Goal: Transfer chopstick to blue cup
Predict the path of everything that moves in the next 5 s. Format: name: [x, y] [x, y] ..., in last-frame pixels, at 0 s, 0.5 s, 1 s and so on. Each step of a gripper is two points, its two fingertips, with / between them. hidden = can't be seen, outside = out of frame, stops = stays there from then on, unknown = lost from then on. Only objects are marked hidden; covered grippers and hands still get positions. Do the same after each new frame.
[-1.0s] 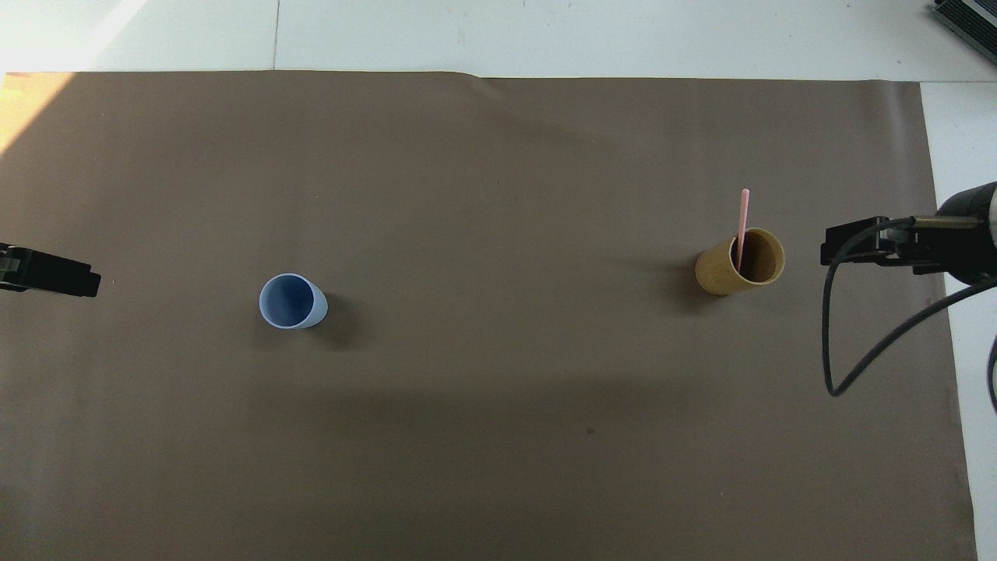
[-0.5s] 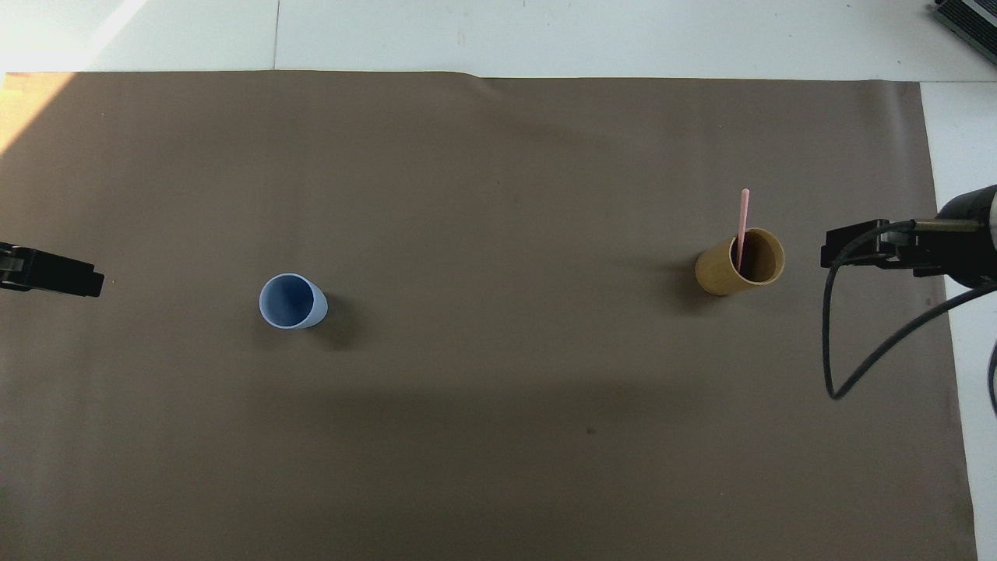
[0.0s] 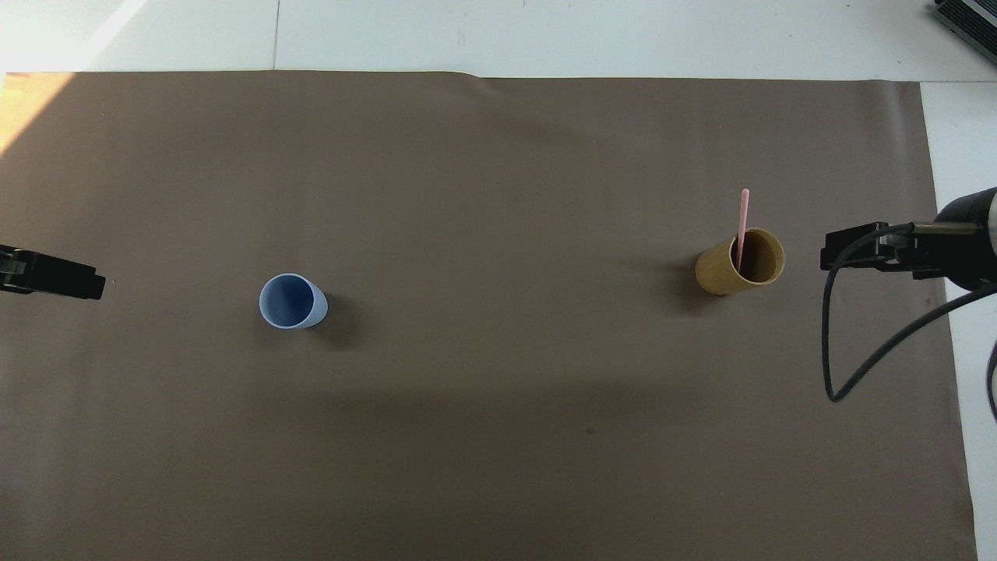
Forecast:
blue cup: [293, 302] [293, 302] [293, 302] [293, 302] [293, 302] [297, 301] [342, 271] [426, 258] [493, 263] [508, 274] [505, 271]
robot's left gripper: [90, 285]/outside [132, 279]/[48, 270] [217, 281]/[146, 283] [274, 289]/[213, 293] [294, 298]/[245, 301] [275, 300]/[272, 300] [290, 262]/[287, 263] [413, 263]/[410, 263] [470, 262]/[467, 263] [484, 274]/[480, 274] [474, 247]/[422, 254]
robot's right gripper: [916, 267]/[829, 259] [918, 267]/[830, 259] [926, 266]/[836, 260] [924, 266]/[835, 260] [924, 265]/[835, 259] [925, 265]/[835, 258] [929, 261]/[839, 254] [925, 242]/[838, 234] [858, 203]/[784, 197] [784, 196]/[722, 197] [748, 205]/[735, 206]

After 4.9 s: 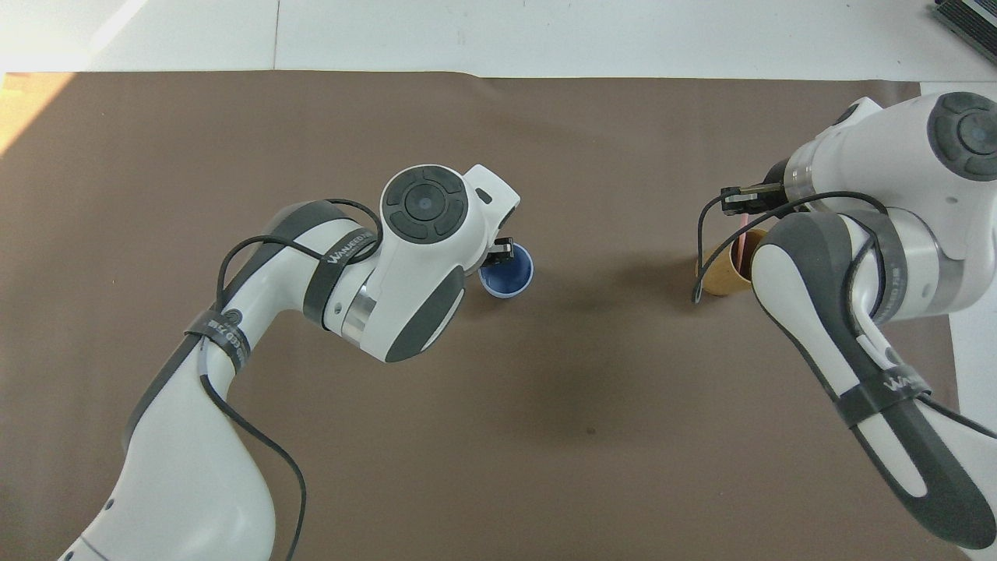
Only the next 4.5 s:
pink chopstick: [742, 240] [738, 243] [771, 225] [676, 215] [555, 230] [524, 249] [523, 256] [520, 243] stops
robot's left gripper: [486, 259]/[445, 263] [371, 226]/[302, 232] [215, 255]/[142, 247] [141, 256]/[66, 246] [83, 271]/outside [71, 293]/outside stops
robot's right gripper: [752, 205]/[730, 207] [756, 200]/[749, 200] [812, 189]/[805, 189] [707, 175]/[699, 176] [545, 204]/[538, 205] [535, 218]/[528, 219] [534, 237]/[519, 239] [589, 211]/[525, 217] [763, 221]/[689, 212] [885, 251]/[798, 241]

